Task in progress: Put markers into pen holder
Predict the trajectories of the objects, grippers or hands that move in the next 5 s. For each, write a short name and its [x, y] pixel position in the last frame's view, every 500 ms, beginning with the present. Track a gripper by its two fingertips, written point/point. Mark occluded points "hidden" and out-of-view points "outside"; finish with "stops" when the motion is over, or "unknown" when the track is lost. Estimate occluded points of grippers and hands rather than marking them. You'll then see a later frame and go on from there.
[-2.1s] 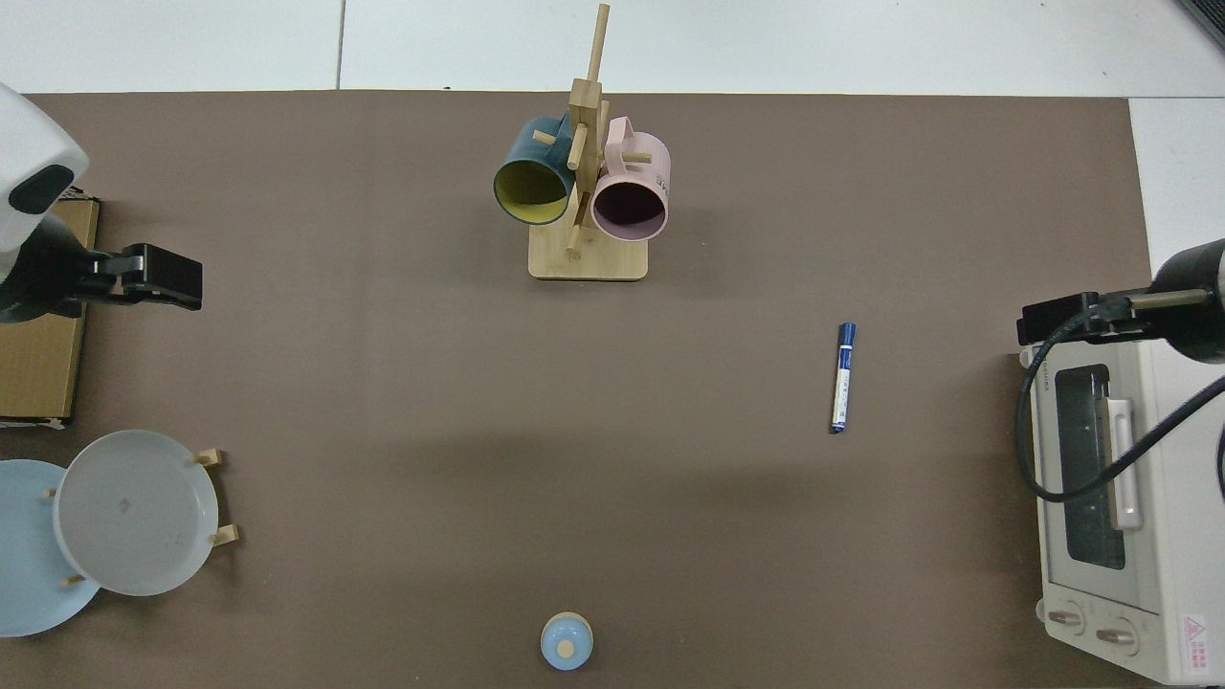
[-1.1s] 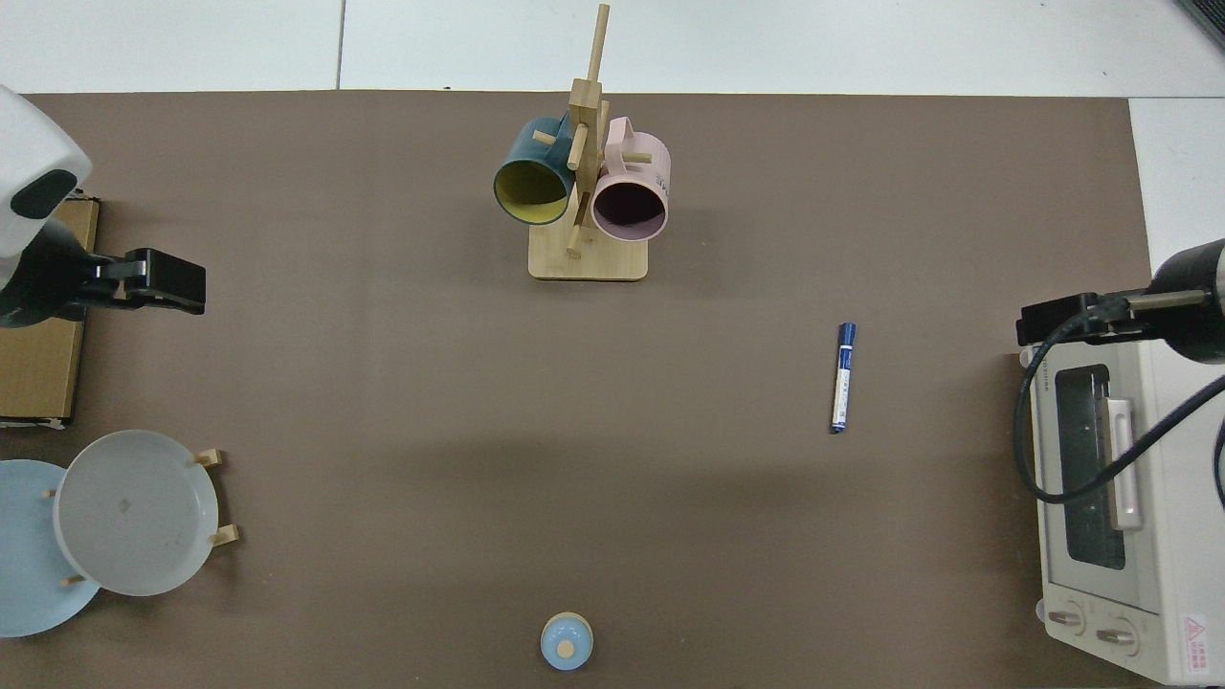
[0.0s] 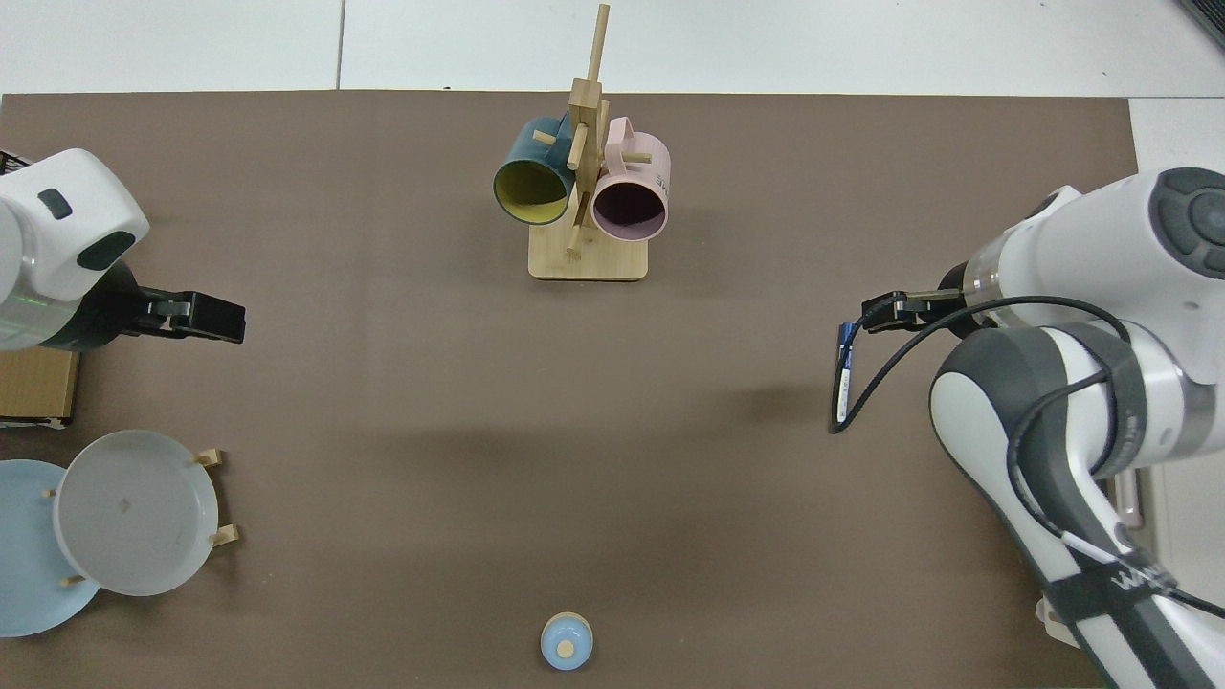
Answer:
blue and white marker: [842, 377] [842, 377] [842, 377] [842, 377] [848, 379] [845, 374] [831, 366] [795, 380] [711, 394] [645, 399] [582, 423]
robot's left gripper: [237, 332]/[140, 327] [239, 338]/[144, 334] [239, 339]/[144, 334] [239, 340]/[143, 335] [238, 340]/[142, 335] [237, 340]/[142, 335] [221, 312]/[119, 306] [236, 322]/[140, 287] [279, 360]/[213, 294] [342, 391]/[287, 317] [422, 427]/[371, 341]
robot's right gripper: [951, 326]/[872, 326] [914, 333]/[843, 330] [898, 339]/[833, 333] [878, 348]/[833, 344] [863, 349]/[844, 347] [857, 343]/[845, 342] [848, 328]/[834, 326] [819, 343]/[805, 337] [748, 362]/[737, 352] [683, 381]/[675, 366] [614, 417]/[607, 402]

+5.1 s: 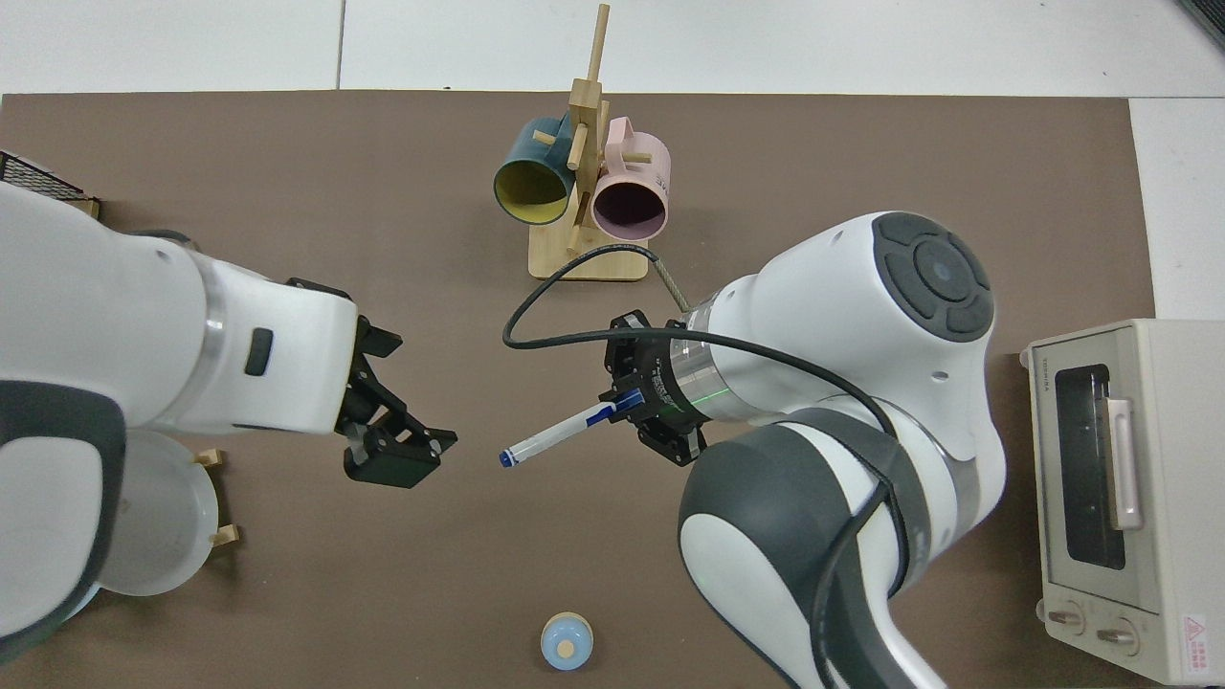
blue and white marker: [572, 427] [572, 427] [567, 438] [567, 444] [565, 444] [564, 442] [558, 437] [527, 420] [446, 390] [311, 369] [152, 365]
robot's left gripper: [444, 438]/[394, 350] [543, 502]/[493, 406] [577, 503]/[527, 414] [568, 502]/[521, 420] [548, 491]/[518, 437] [533, 475]/[525, 459] [526, 471]/[517, 456] [497, 456]/[488, 440] [419, 422]/[409, 408] [273, 404]/[263, 389] [82, 399]/[74, 382]
robot's right gripper: [615, 416]/[608, 401] [613, 418]/[607, 403] [609, 432]/[602, 416] [610, 438]/[604, 422] [610, 438]/[604, 422] [610, 437]/[603, 422] [617, 452]/[596, 406] [725, 457]/[656, 389] [938, 395]/[845, 380] [1057, 365]/[961, 363] [1104, 334]/[1001, 330]

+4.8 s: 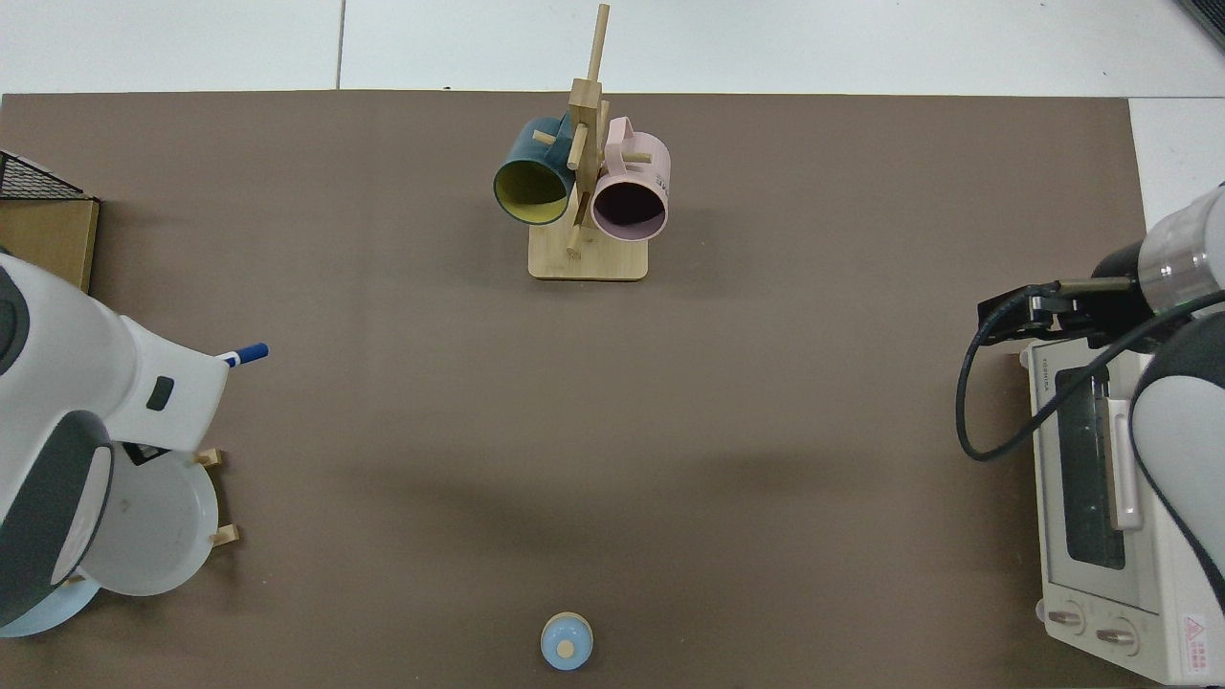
blue and white marker: [203, 369] [56, 356] [8, 339] hidden hidden hidden hidden hidden hidden hidden hidden
robot's left gripper: [147, 402]/[138, 386] outside outside outside outside outside outside outside outside outside [97, 337]/[3, 276]
robot's right gripper: [1088, 339]/[987, 336] [1116, 334]/[1013, 329] stops

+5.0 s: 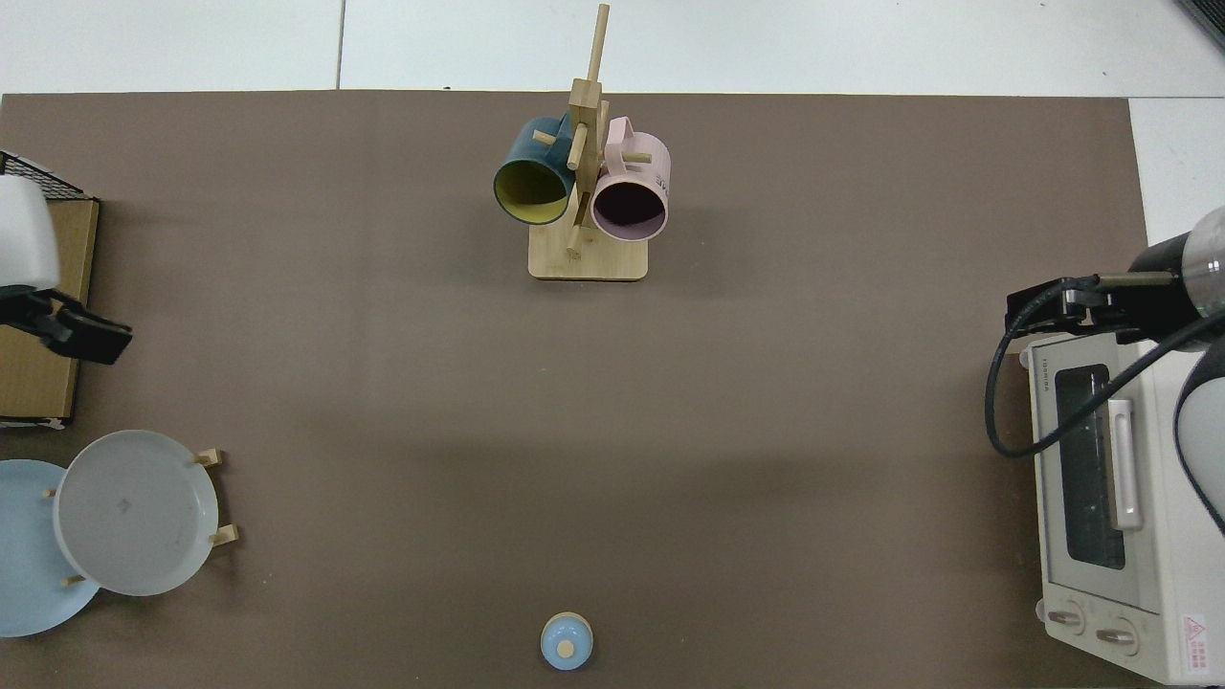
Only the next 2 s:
robot's left gripper: [117, 336]/[20, 280] [191, 334]/[84, 328] [206, 343]/[98, 345] [212, 344]/[103, 344] [226, 347]/[117, 345]

